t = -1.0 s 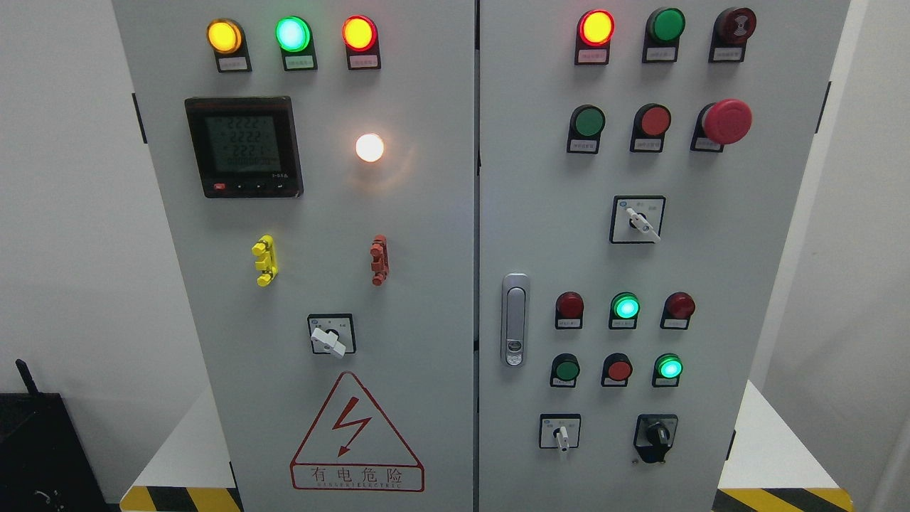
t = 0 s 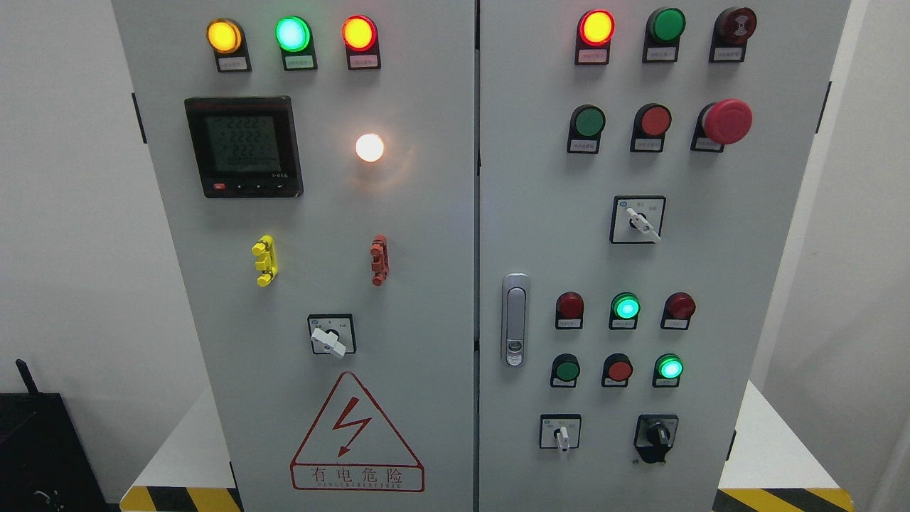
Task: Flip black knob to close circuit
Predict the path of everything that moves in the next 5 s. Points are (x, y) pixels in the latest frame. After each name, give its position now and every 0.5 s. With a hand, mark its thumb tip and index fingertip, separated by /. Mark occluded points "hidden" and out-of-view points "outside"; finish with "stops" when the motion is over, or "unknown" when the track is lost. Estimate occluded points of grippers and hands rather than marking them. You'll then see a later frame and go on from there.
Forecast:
right robot hand: outside outside outside outside outside outside (654, 507)/(708, 487) (642, 483)/(699, 463) (638, 466)/(695, 451) (639, 456)/(695, 443) (646, 454)/(700, 442)

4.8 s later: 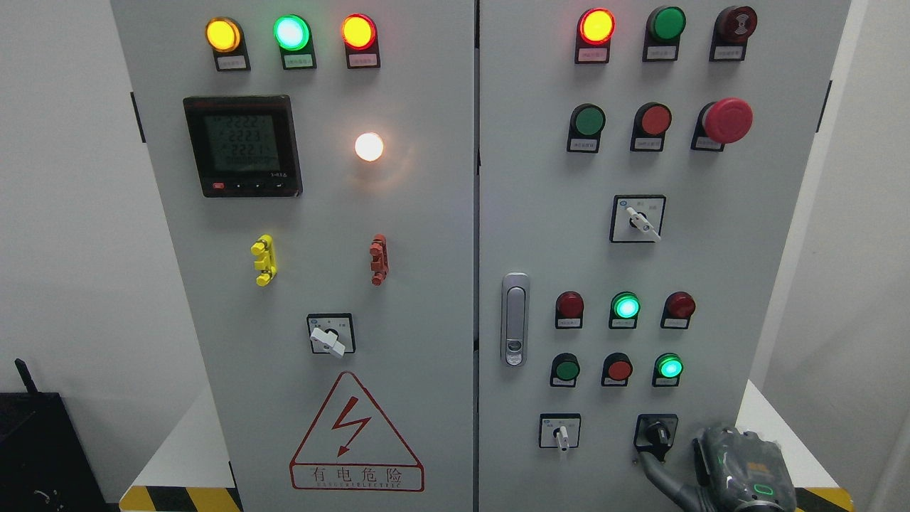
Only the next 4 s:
right robot hand: (644, 454)/(697, 441) (648, 455)/(704, 444) (663, 456)/(718, 443) (665, 460)/(722, 448) (645, 461)/(702, 454) (637, 499)/(686, 492) outside outside outside

